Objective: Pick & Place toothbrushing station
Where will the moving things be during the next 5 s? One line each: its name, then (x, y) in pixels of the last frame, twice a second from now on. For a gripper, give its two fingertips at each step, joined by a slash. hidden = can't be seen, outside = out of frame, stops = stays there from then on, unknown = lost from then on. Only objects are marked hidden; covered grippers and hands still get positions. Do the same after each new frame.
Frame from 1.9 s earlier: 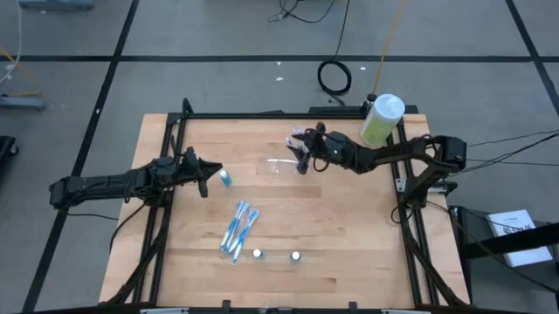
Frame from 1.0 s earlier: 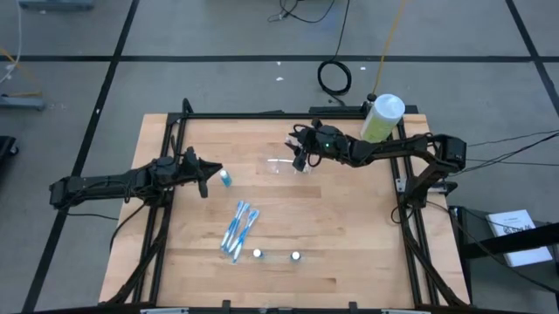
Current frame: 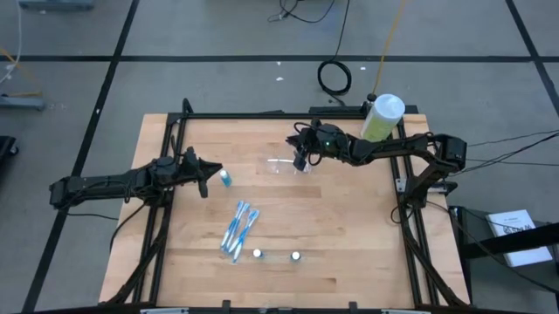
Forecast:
robot's right gripper: (287, 139)/(288, 138) (286, 140)/(286, 140) (299, 142)/(299, 142) (312, 145)/(312, 145) (312, 147)/(312, 147) (314, 153)/(314, 153) (309, 153)/(310, 152) (288, 160)/(292, 149) (282, 157)/(285, 150) (282, 152)/(282, 151) (296, 144)/(296, 143)

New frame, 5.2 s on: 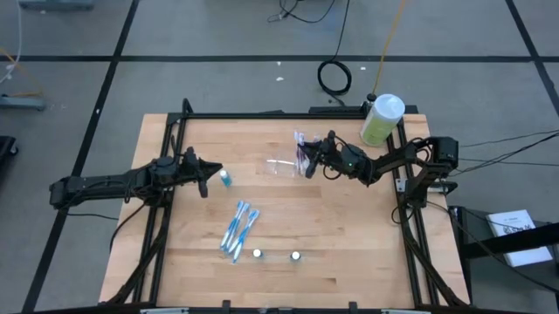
robot's right gripper: (298, 144)/(298, 143) (298, 146)/(298, 146) (298, 148)/(301, 145) (297, 147)/(300, 142) (298, 143)/(302, 138) (293, 154)/(296, 148) (296, 146)/(299, 142) (292, 168)/(293, 162) (310, 181)/(311, 176) (310, 176)/(312, 171) (309, 196)/(309, 191)

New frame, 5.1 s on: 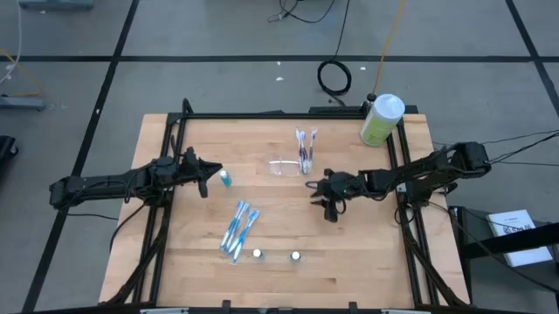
small blue bottle with white cap: (295, 257) (295, 257) (295, 257) (295, 257) (294, 248) (289, 219) (284, 191) (285, 161) (285, 154) stops
robot's right gripper: (310, 202)/(310, 196) (319, 241)/(318, 232) (306, 254)/(305, 241) (296, 264)/(294, 251) (295, 261)/(293, 252) (292, 256)/(292, 250) (284, 209)/(284, 203) (284, 157)/(285, 152) stops

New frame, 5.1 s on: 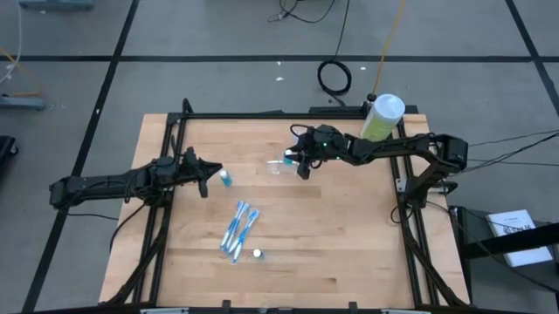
robot's right gripper: (286, 155)/(287, 151) (285, 160)/(286, 156) (285, 163)/(286, 159) (283, 163)/(285, 157) (282, 162)/(284, 155) (290, 163)/(291, 156) (321, 175)/(321, 166) (336, 168)/(337, 159) (337, 163)/(338, 155) (337, 162)/(338, 154) (338, 156)/(340, 148)

